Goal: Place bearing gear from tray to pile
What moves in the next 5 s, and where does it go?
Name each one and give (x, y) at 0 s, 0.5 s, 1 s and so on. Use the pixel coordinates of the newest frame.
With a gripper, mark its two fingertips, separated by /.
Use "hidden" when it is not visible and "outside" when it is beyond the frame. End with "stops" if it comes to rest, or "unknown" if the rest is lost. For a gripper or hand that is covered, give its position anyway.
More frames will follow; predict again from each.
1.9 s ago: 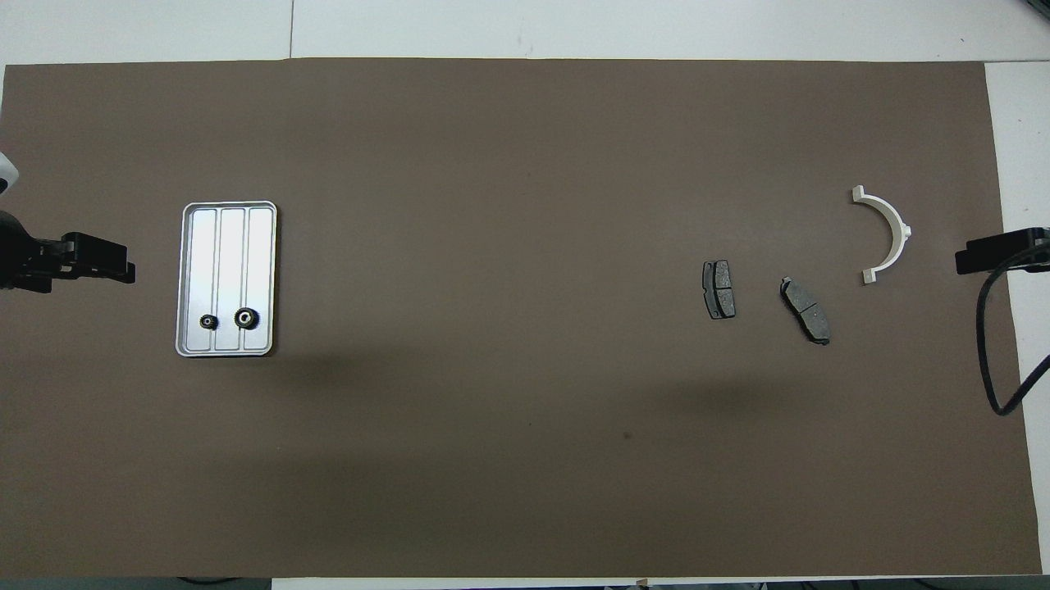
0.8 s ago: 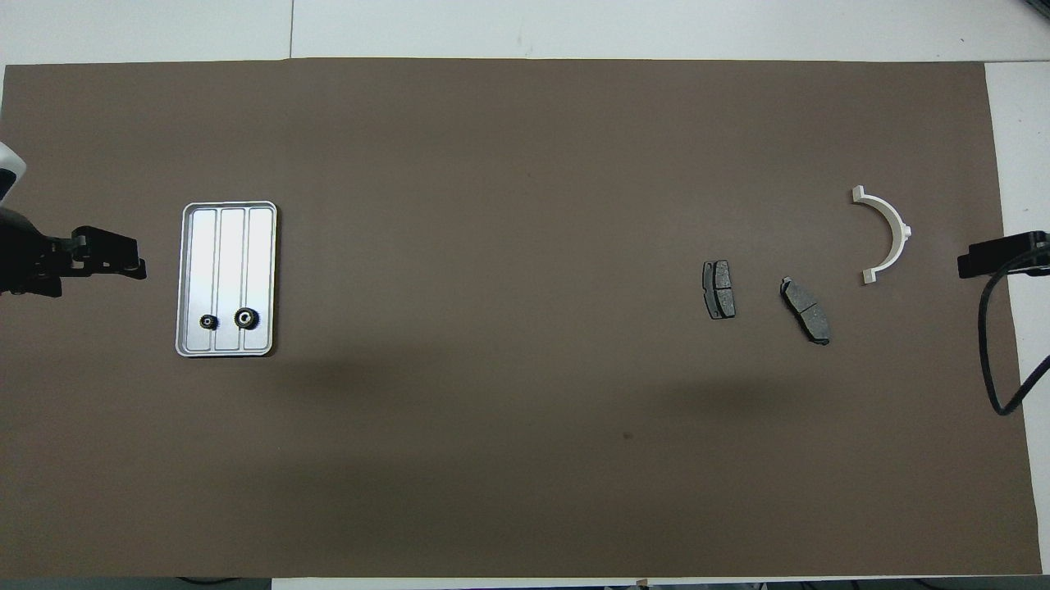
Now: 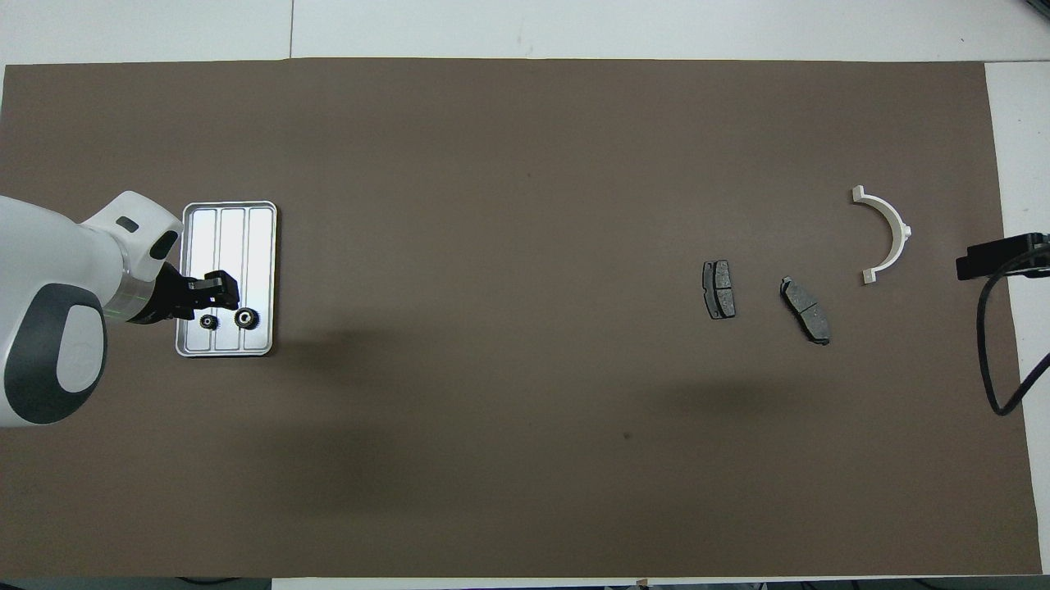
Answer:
larger black bearing gear: (246, 318) (246, 318) (246, 318) (246, 318) (246, 318) (246, 317) (246, 277) hidden hidden hidden hidden
robot's left gripper: (230, 299)/(189, 309) (239, 304)/(201, 314) (253, 306)/(217, 316) (256, 310)/(226, 318) (257, 311)/(228, 319) (253, 312)/(232, 317) (261, 272)/(239, 279) (387, 261)/(366, 271) (496, 267)/(476, 277) (523, 280)/(504, 289) (527, 273)/(509, 283)
robot's right gripper: outside/(967, 268) outside/(966, 267) outside/(963, 264) (1042, 268)/(953, 272) (1041, 268)/(952, 272) (1041, 265)/(952, 270) (1042, 257)/(953, 262) (1032, 242)/(945, 246) (1027, 232)/(943, 235) (1018, 226)/(936, 229) (1000, 227)/(921, 230)

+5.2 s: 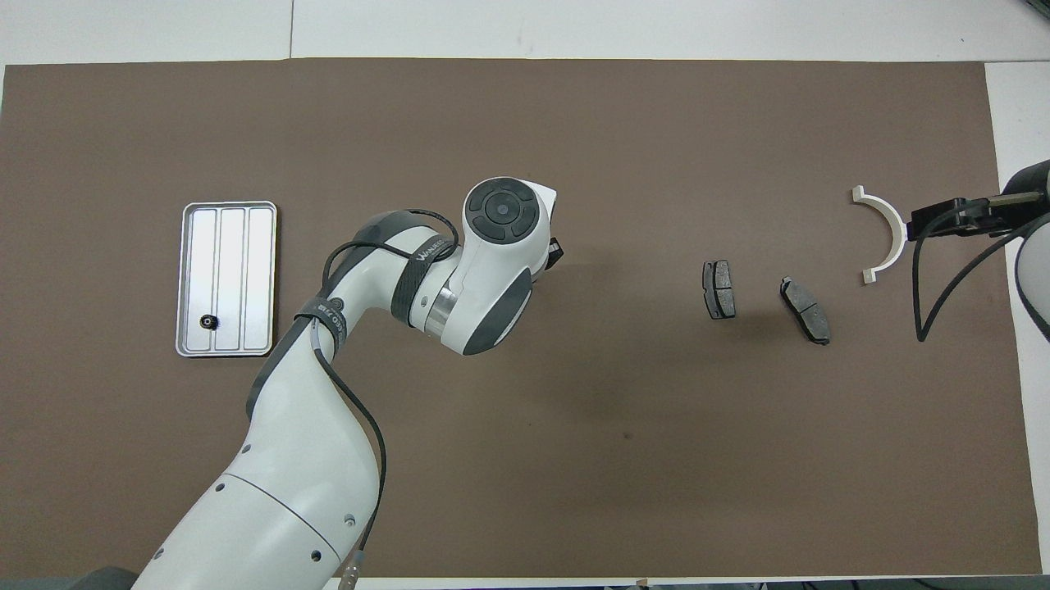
robot's left gripper: (528, 272)/(507, 284) (531, 254)/(483, 282) (466, 247)/(412, 273) (353, 264)/(293, 282) (277, 287)/(222, 295) (237, 300)/(183, 307) (229, 307)/(172, 316) (225, 314)/(174, 322) (225, 320)/(184, 327) stops
robot's right gripper: (993, 226)/(915, 230) (982, 218)/(907, 222) (913, 197)/(844, 201) (748, 219)/(683, 216) (649, 261)/(584, 254) (590, 283)/(527, 283) (569, 288)/(510, 293) (564, 281)/(507, 287) (558, 274)/(501, 280) stops

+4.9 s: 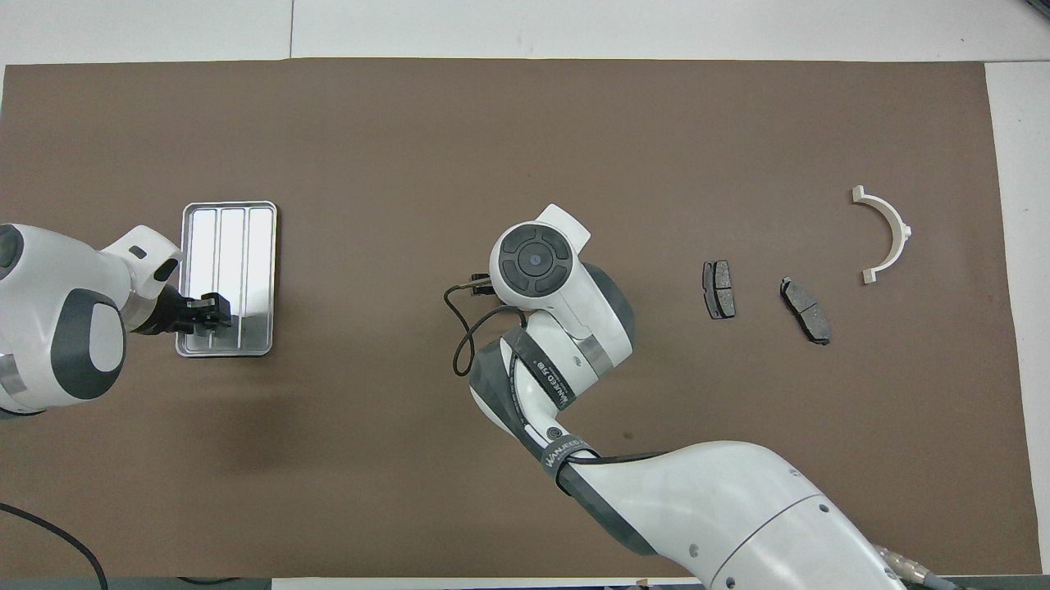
smaller black bearing gear: (208, 321) (208, 321) (208, 321) (210, 312) (262, 288) (336, 269) hidden hidden hidden hidden hidden
robot's left gripper: (223, 318)/(188, 325) (223, 315)/(188, 322) (216, 316)/(197, 320) (214, 314)/(200, 317) (260, 284)/(246, 289) (371, 260)/(357, 268) (480, 255)/(467, 263) (535, 292)/(522, 299) (545, 286)/(533, 294) stops
robot's right gripper: (551, 279)/(496, 285) (550, 278)/(495, 285) (535, 281)/(507, 284) (539, 265)/(517, 267) (720, 170)/(696, 177) (860, 176)/(838, 184) (833, 197)/(813, 206) (824, 213)/(805, 221) (819, 221)/(800, 229) (829, 218)/(792, 232) (831, 210)/(788, 226)

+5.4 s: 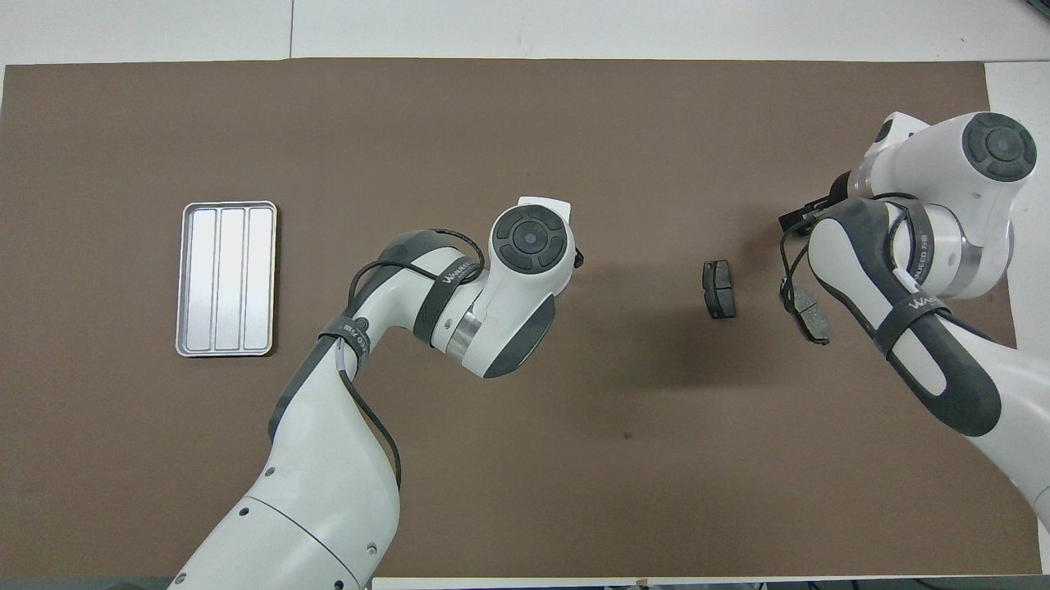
robot's left gripper: (557, 273)/(516, 303) (495, 223)/(451, 265) (355, 202)/(299, 246) (244, 220)/(173, 257) (163, 281)/(86, 314) (168, 281)/(92, 311) (169, 271)/(94, 301) (170, 272)/(96, 302) (174, 272)/(100, 302) stops
robot's right gripper: (837, 204)/(788, 222) (817, 178)/(764, 191) (658, 214)/(603, 214) (581, 265)/(531, 260) (571, 281)/(524, 278) (560, 293)/(514, 291) (557, 294)/(521, 292) (556, 276)/(541, 275) (681, 189)/(666, 190) (778, 181)/(763, 184) (773, 205)/(759, 209)

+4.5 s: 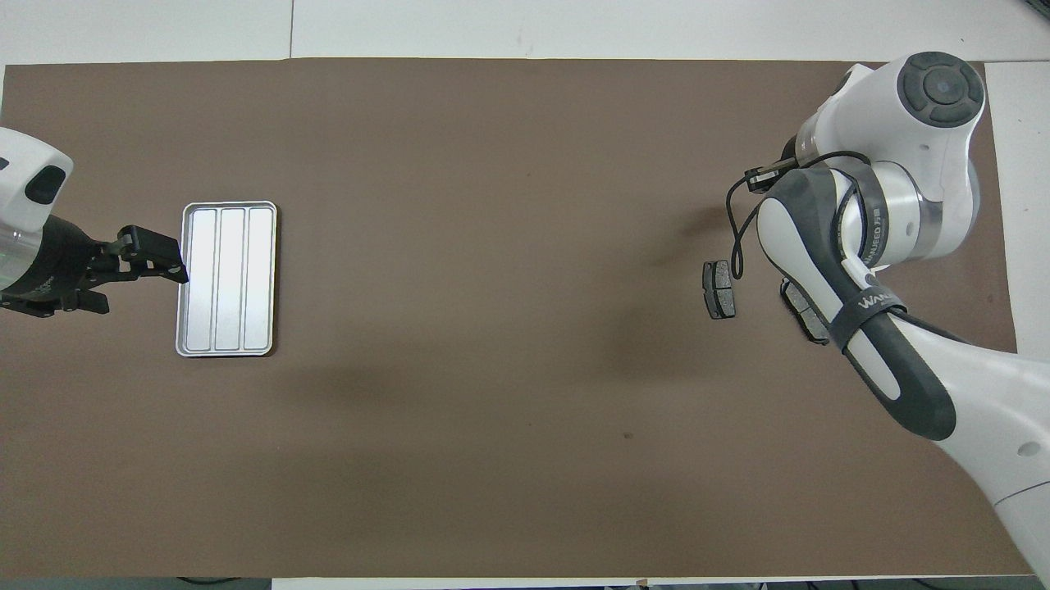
robot's right gripper: (778, 181)/(763, 185) (773, 205)/(759, 209) (770, 223)/(757, 226) (770, 224)/(749, 229) (802, 203)/(749, 216) (878, 191)/(806, 205) (976, 198)/(885, 215) (1031, 212)/(935, 221) (1035, 225)/(940, 230) (1038, 238)/(944, 244) (1038, 257)/(944, 263)

